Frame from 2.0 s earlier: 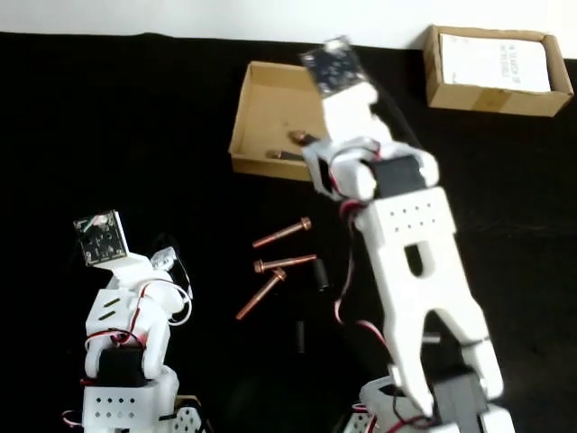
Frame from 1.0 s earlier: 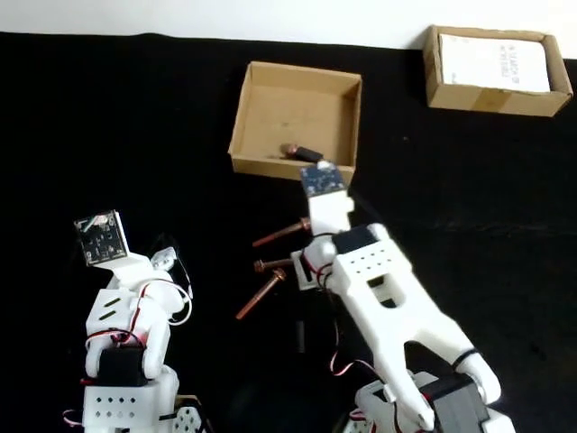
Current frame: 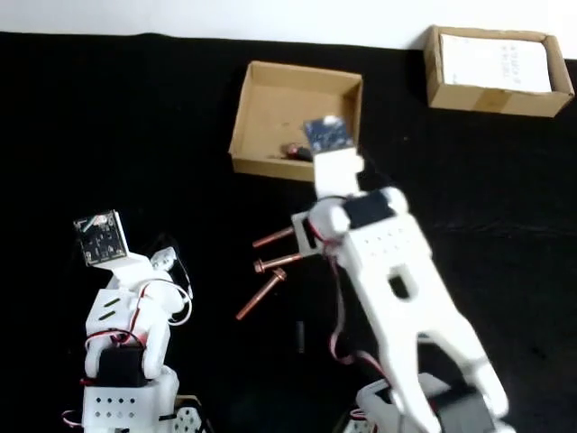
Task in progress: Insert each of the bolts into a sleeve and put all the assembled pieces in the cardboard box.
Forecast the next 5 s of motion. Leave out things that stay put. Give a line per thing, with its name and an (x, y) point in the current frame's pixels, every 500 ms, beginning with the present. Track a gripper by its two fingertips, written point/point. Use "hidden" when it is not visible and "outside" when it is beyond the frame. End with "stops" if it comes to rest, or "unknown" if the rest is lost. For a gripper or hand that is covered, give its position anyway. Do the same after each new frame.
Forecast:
copper bolt: (282, 233) (282, 233) (282, 233) (282, 233) (282, 233) (282, 233) (280, 230) hidden hidden hidden (295, 201)
left gripper: (166, 236)/(159, 238) (190, 229)/(179, 225) (213, 222)/(200, 211) (237, 215)/(221, 198) (257, 225)/(239, 201) (280, 237)/(261, 207) (288, 233)/(280, 219) (288, 208)/(283, 198) (288, 200)/(280, 191) (287, 197)/(277, 190) (302, 194)/(288, 187)
right gripper: (326, 238)/(339, 235) (404, 258)/(416, 260) (483, 278)/(493, 284) (561, 299)/(571, 309) outside outside outside outside outside outside (344, 228)/(362, 225)

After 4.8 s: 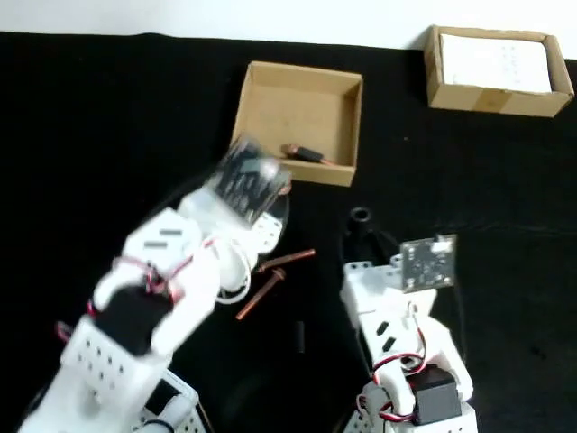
black sleeve: (359, 224) (344, 220) (344, 221) (344, 221) (361, 193) (378, 166) (389, 149) hidden hidden hidden (347, 108)
copper bolt: (281, 202) (316, 199) (345, 166) (345, 181) (362, 167) (379, 152) (389, 143) hidden hidden hidden (347, 116)
left gripper: (287, 196)/(275, 189) (325, 190)/(308, 182) (355, 158)/(337, 149) (353, 176)/(337, 169) (304, 201)/(291, 196) (255, 227)/(246, 224) (219, 243)/(211, 242) (201, 246)/(194, 245) (184, 249)/(176, 249) (178, 250)/(170, 251) (179, 255)/(171, 256)
right gripper: (350, 229)/(368, 226) (335, 226)/(353, 223) (334, 226)/(353, 223) (334, 226)/(353, 223) (351, 197)/(371, 193) (368, 167)/(388, 164) (372, 147)/(390, 142) (354, 142)/(369, 133) (336, 136)/(347, 123) (341, 144)/(359, 135) (391, 220)/(413, 223)

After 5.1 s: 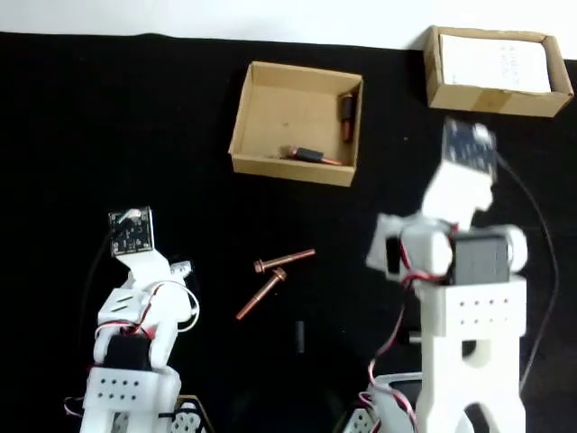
black sleeve: (425, 337) (425, 337) hidden hidden (363, 381) (362, 382) (362, 382) (362, 382) hidden hidden hidden
left gripper: (179, 256)/(171, 257) (182, 262)/(174, 262) (183, 278)/(175, 278) (183, 290)/(175, 290) (172, 285)/(164, 286) (165, 286)/(157, 288) (160, 288)/(153, 290) stops
right gripper: (402, 238)/(425, 244) (425, 301)/(444, 316) (423, 324)/(437, 338) (421, 343)/(430, 353) (451, 321)/(460, 326) (426, 315)/(435, 311) (379, 325)/(389, 314) (344, 350)/(354, 336) (344, 371)/(356, 354) (347, 378)/(361, 362) (348, 380)/(362, 365)

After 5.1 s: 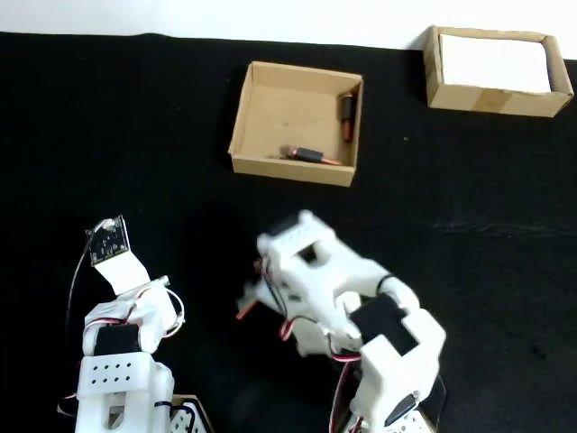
copper bolt: (261, 293) (261, 293) (260, 291) (253, 284) stops
right gripper: (348, 380)/(362, 365) (349, 383)/(360, 369) (347, 383)/(357, 369) (339, 373)/(349, 360) (345, 389)/(356, 372) (344, 395)/(355, 377) (341, 399)/(351, 380) (341, 398)/(351, 380) (340, 400)/(348, 383) (340, 401)/(346, 387) (339, 399)/(345, 387)

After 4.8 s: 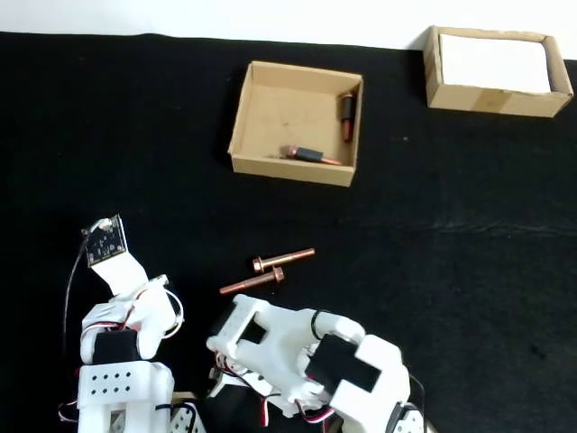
left gripper: (158, 287)/(151, 290) (158, 287)/(151, 290) (158, 287)/(151, 290) (158, 287)/(151, 290) (159, 288)/(151, 290) (159, 288)/(151, 290) (160, 281)/(153, 284) (173, 256)/(165, 259) (218, 261)/(205, 261) (268, 274)/(245, 268) (279, 263)/(253, 256)
right gripper: (340, 401)/(345, 390) (331, 392)/(337, 380) (307, 350)/(314, 340) (337, 269)/(346, 261) (377, 259)/(388, 252) (379, 259)/(395, 249) (386, 252)/(398, 246) (406, 239)/(420, 237) (406, 277)/(421, 276) (410, 292)/(425, 291) (411, 293)/(425, 293)

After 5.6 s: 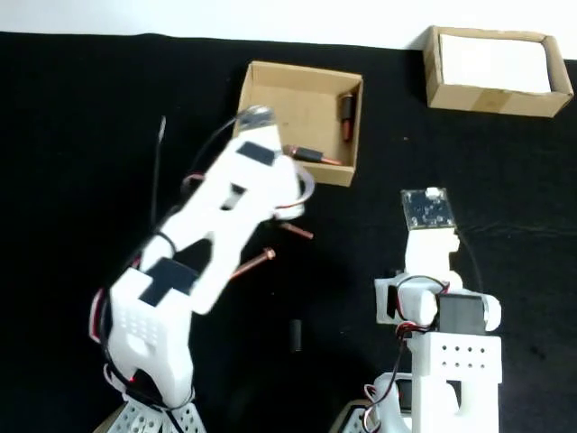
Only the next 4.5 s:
black sleeve: hidden hidden hidden hidden hidden hidden (409, 237) (402, 205) (390, 205) (390, 205)
copper bolt: (285, 226) (285, 226) (285, 226) (282, 228) (285, 215) (292, 187) (294, 169) (334, 146) (393, 138) (395, 156)
left gripper: (277, 230)/(250, 225) (282, 226)/(254, 220) (280, 225)/(257, 226) (276, 221)/(265, 230) (286, 205)/(277, 208) (298, 177)/(287, 176) (303, 158)/(290, 155) (343, 138)/(328, 133) (404, 129)/(387, 121) (406, 151)/(387, 143)
right gripper: (410, 294)/(425, 293) (410, 294)/(425, 293) (405, 295)/(419, 294) (404, 296)/(418, 294) (409, 288)/(423, 287) (410, 272)/(426, 272) (399, 244)/(418, 244) (392, 211)/(411, 211) (381, 209)/(399, 209) (381, 209)/(399, 209)

